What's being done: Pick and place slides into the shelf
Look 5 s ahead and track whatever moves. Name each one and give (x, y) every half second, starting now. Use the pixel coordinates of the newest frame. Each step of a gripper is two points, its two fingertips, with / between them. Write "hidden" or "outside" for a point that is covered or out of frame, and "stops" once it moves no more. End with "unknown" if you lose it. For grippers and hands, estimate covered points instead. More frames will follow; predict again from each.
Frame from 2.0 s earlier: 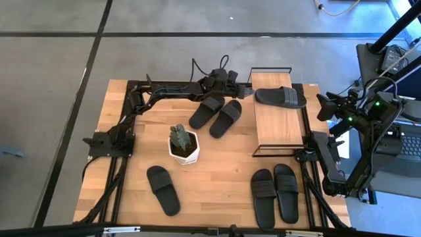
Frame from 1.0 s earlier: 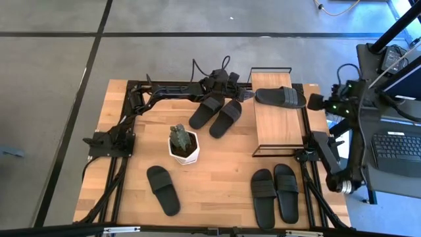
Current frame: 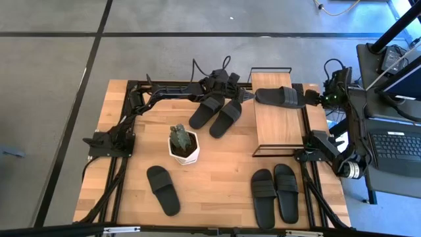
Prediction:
black slide sandal: (281, 97) (281, 97) (281, 97) (281, 97) (281, 97) (281, 97) (279, 97) (277, 96) (274, 94) (272, 91) (270, 82)
robot's left gripper: (252, 95)/(255, 96) (251, 98)/(254, 99) (248, 94)/(252, 92) (251, 95)/(254, 91) (252, 95)/(255, 92) (252, 96)/(255, 92) (252, 96)/(255, 92) (252, 96)/(255, 93) (252, 95)/(255, 92) (253, 93)/(253, 93) (249, 83)/(250, 82)
robot's right gripper: (312, 102)/(320, 104) (310, 103)/(319, 105) (310, 103)/(319, 105) (310, 103)/(319, 104) (310, 105)/(319, 107) (310, 103)/(318, 104) (305, 102)/(313, 103) (300, 101)/(308, 102) (298, 98)/(305, 99) (298, 98)/(305, 99) (301, 99)/(309, 100)

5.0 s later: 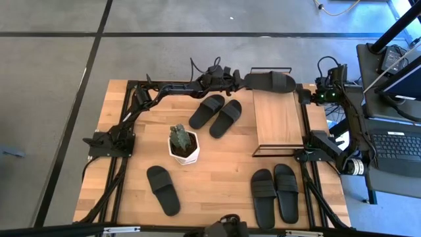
robot's right gripper: (301, 99)/(309, 100) (301, 99)/(309, 100) (301, 99)/(309, 100) (301, 99)/(309, 100) (310, 94)/(319, 95) (326, 83)/(336, 84) (311, 100)/(316, 95) (312, 99)/(314, 92) (315, 87)/(316, 79) (322, 65)/(322, 57) (317, 73)/(311, 64)

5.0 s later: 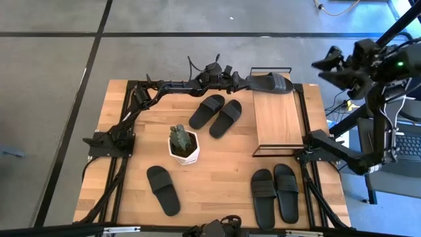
robot's right gripper: (317, 73)/(311, 64) (294, 83)/(287, 74) (249, 88)/(249, 80) (243, 100)/(248, 94) (257, 96)/(264, 91) (261, 99)/(268, 95) (261, 97)/(269, 94) (263, 92)/(271, 89) (261, 88)/(270, 86) (261, 87)/(269, 85) (264, 84)/(272, 82)

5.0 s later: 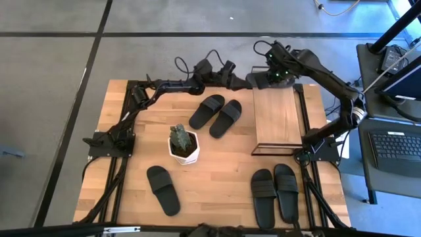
robot's left gripper: (251, 86)/(250, 84) (231, 74)/(223, 77) (199, 82)/(198, 92) (194, 131)/(190, 142) (191, 167)/(189, 178) (178, 185)/(184, 193) (162, 179)/(170, 185) (160, 183)/(167, 190) (157, 180)/(163, 187) (157, 178)/(163, 184) (158, 177)/(165, 183)
robot's right gripper: (264, 84)/(272, 82) (258, 86)/(266, 83) (256, 84)/(263, 80) (253, 80)/(260, 76) (251, 75)/(258, 71) (251, 71)/(258, 66) (250, 70)/(257, 65) stops

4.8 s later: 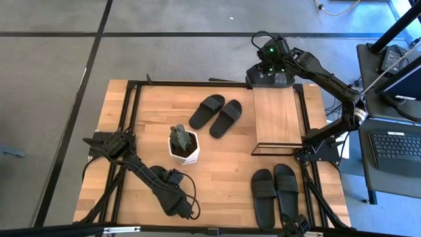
black slide sandal: (163, 190) (162, 193) (160, 195) (174, 183) (191, 168) (208, 147) (219, 113) (226, 96) (237, 93) (244, 96) (248, 99)
robot's left gripper: (158, 178)/(165, 183) (158, 179)/(162, 184) (155, 187)/(155, 187) (169, 186)/(169, 186) (201, 179)/(201, 179) (212, 134)/(212, 134) (217, 94)/(217, 94) (232, 81)/(232, 81) (241, 80)/(241, 80) (248, 93)/(248, 94) (251, 91)/(251, 92)
robot's right gripper: (250, 69)/(257, 65) (249, 67)/(256, 62) (248, 66)/(255, 62) (248, 66)/(255, 62) (248, 66)/(255, 61) (247, 72)/(253, 67) (253, 76)/(260, 72) (269, 70)/(275, 69) (268, 72)/(274, 71) (271, 80)/(278, 81) (272, 83)/(279, 83)

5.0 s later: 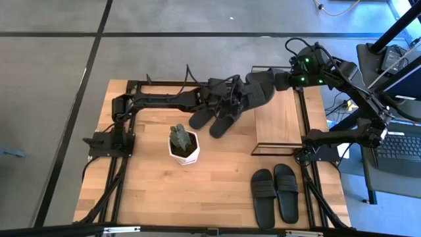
black slide sandal: (248, 99) (249, 98) (250, 97) (252, 96) (253, 96) (260, 94) (275, 95) (280, 101) (278, 108) (277, 111) (281, 110)
robot's left gripper: (251, 92)/(251, 92) (252, 89)/(252, 89) (252, 88)/(252, 88) (253, 89)/(252, 89) (253, 89)/(253, 91) (251, 87)/(250, 93) (245, 81)/(245, 89) (242, 85)/(242, 94) (239, 91)/(239, 100) (238, 93)/(237, 102) (235, 96)/(234, 104)
robot's right gripper: (272, 83)/(279, 83) (270, 86)/(277, 85) (267, 89)/(271, 88) (269, 90)/(270, 90) (269, 89)/(270, 89) (276, 89)/(277, 89) (298, 90)/(299, 90) (304, 102)/(305, 103) (298, 108)/(298, 108) (295, 110)/(296, 111) (301, 112)/(302, 112)

